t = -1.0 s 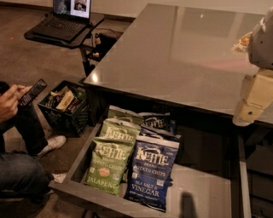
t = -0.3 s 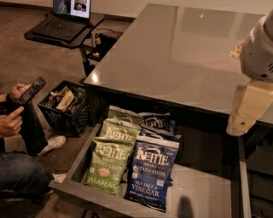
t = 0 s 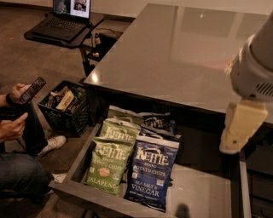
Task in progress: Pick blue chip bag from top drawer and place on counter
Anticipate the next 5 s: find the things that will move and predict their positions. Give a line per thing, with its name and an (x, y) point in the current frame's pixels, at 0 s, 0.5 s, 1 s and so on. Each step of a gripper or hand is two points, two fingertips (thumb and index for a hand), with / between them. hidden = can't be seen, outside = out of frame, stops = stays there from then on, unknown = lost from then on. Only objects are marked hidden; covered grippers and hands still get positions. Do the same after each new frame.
black VR controller: (6, 118) (4, 101) (16, 103) (4, 108) (9, 112) (20, 114) (25, 117) (31, 118) (35, 123) (36, 124) (38, 125)
robot gripper: (229, 152)/(224, 147) (221, 172)/(215, 167) (210, 185)/(205, 178) (187, 198)/(183, 188) (176, 200)/(173, 189) (170, 195)/(167, 184) (159, 184)/(159, 175) (155, 180)/(155, 170) (153, 177)/(155, 166) (156, 176)/(158, 165) (158, 176)/(160, 164)
hand on the left: (13, 121)/(28, 114) (6, 99)/(18, 94) (20, 103)/(36, 96) (5, 108)/(14, 106) (10, 112)/(21, 108) (22, 116)/(37, 109) (28, 119)/(43, 111) (33, 121)/(48, 114) (37, 125)/(51, 120) (39, 126)/(52, 121) (40, 127)/(54, 122)

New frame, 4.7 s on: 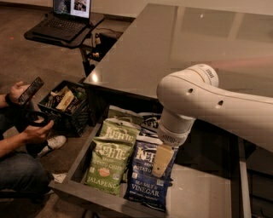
blue Kettle chip bag: (151, 172) (151, 172) (151, 172) (151, 172) (151, 173) (150, 175) (150, 176) (155, 174) (170, 165) (184, 154) (185, 147)
black VR controller: (37, 124) (38, 125) (40, 127) (41, 128) (40, 129) (25, 124) (11, 120) (1, 117) hidden hidden hidden
robot gripper: (157, 176)/(159, 165) (158, 175)/(160, 164) (158, 175)/(160, 163) (158, 175)/(160, 164) (159, 175)/(160, 164) (162, 170)/(163, 162) (165, 165)/(166, 160) (172, 160)/(172, 157) (187, 155)/(186, 151) (201, 148)/(198, 143) (205, 136)/(204, 130)
hand on the left: (39, 126)/(53, 121) (41, 128)/(54, 123) (42, 129)/(55, 125) (43, 131)/(56, 127) (42, 132)/(53, 128) (27, 127)/(37, 122) (12, 122)/(20, 117) (2, 119)/(9, 113) outside outside outside

